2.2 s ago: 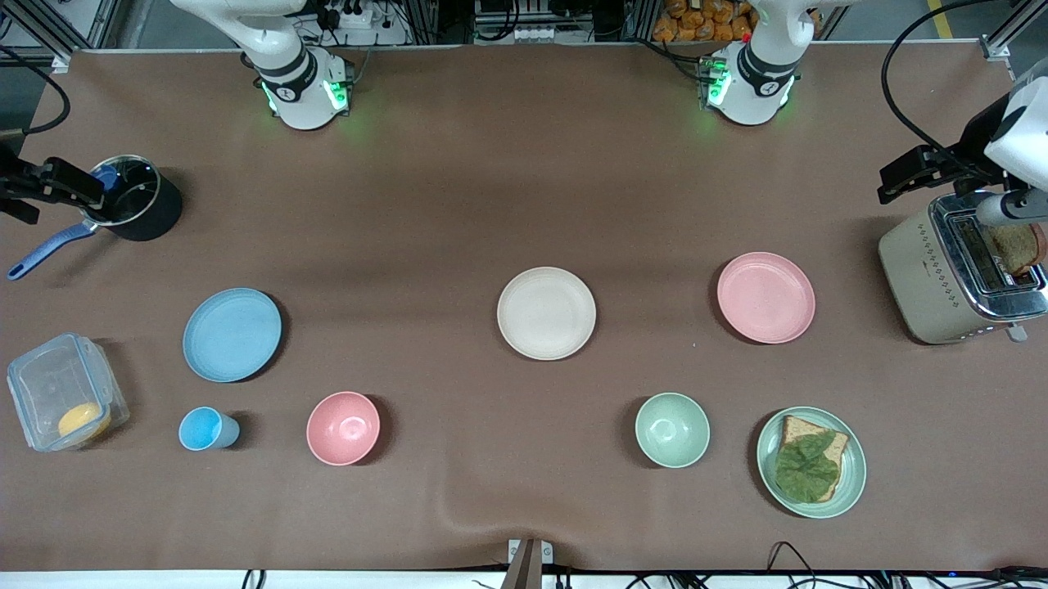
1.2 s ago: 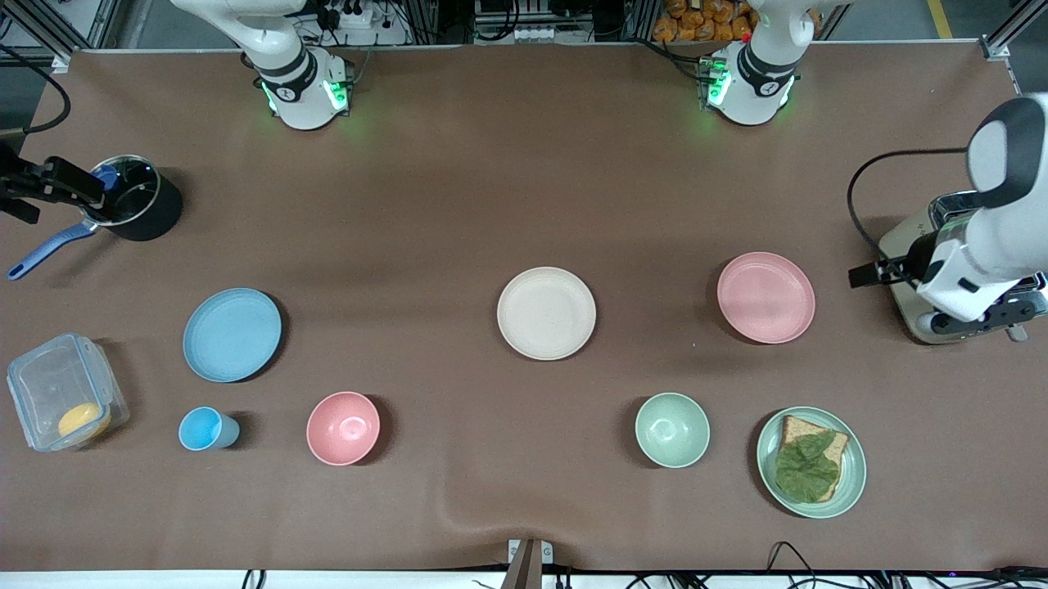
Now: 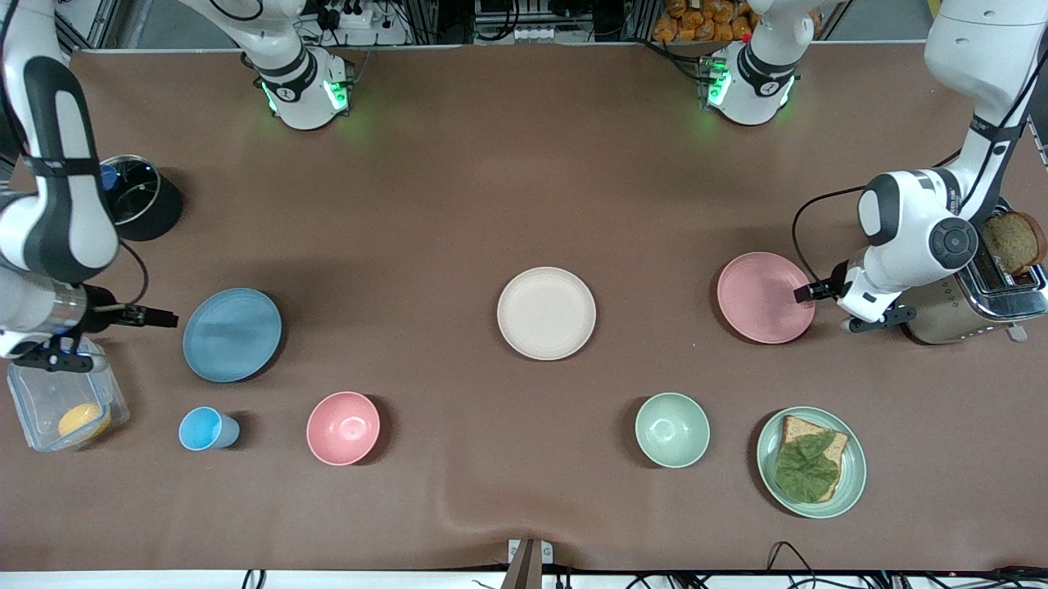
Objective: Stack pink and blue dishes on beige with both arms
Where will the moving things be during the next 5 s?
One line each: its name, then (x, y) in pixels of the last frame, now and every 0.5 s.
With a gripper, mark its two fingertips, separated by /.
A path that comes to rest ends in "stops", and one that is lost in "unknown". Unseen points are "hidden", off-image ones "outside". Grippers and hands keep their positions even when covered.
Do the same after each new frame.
pink plate: (766, 298) (754, 308) (742, 319) (686, 314) (623, 306) (559, 298) (548, 300) (548, 305) stops
blue plate: (233, 334) (233, 334) (233, 334) (234, 329) (236, 324) (237, 318) (275, 308) (321, 298) (366, 287) (422, 288) (481, 292)
robot's left gripper: (799, 299)/(832, 291) (809, 298)/(814, 297) (804, 315)/(807, 314) (653, 284)/(655, 284) (610, 289)/(612, 289) (595, 294)/(597, 294) (594, 300)/(596, 300) (589, 306)/(600, 306) (694, 342)/(742, 334) (865, 287)/(929, 272) (889, 270)/(952, 252)
robot's right gripper: (128, 317)/(173, 321) (161, 325)/(201, 331) (178, 327)/(211, 333) (197, 330)/(203, 331) (193, 329)/(196, 329) (185, 313)/(187, 314) (206, 296)/(208, 296) (228, 278)/(231, 278) (299, 278)/(302, 277) (405, 291)/(407, 291) (473, 282)/(475, 282)

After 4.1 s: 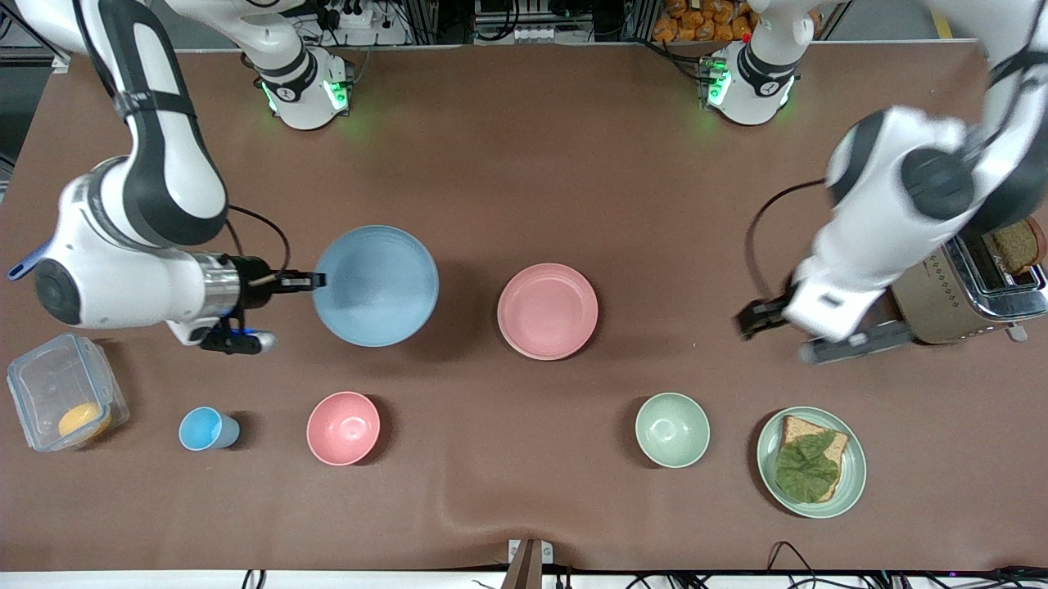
blue plate: (375, 285) (433, 289) (491, 293) (536, 297) (543, 299) (546, 305) stops
robot's left gripper: (745, 334)/(799, 323) (881, 284)/(945, 267) (888, 267)/(952, 248) stops
robot's right gripper: (319, 278)/(322, 278) (426, 291)/(428, 292) (477, 285)/(479, 285) (487, 292)/(489, 292) (494, 294)/(497, 294) (498, 297)/(500, 297) (492, 302)/(515, 302) (376, 300)/(417, 296) (195, 278)/(249, 275) (73, 218)/(136, 215) (73, 219)/(140, 216)

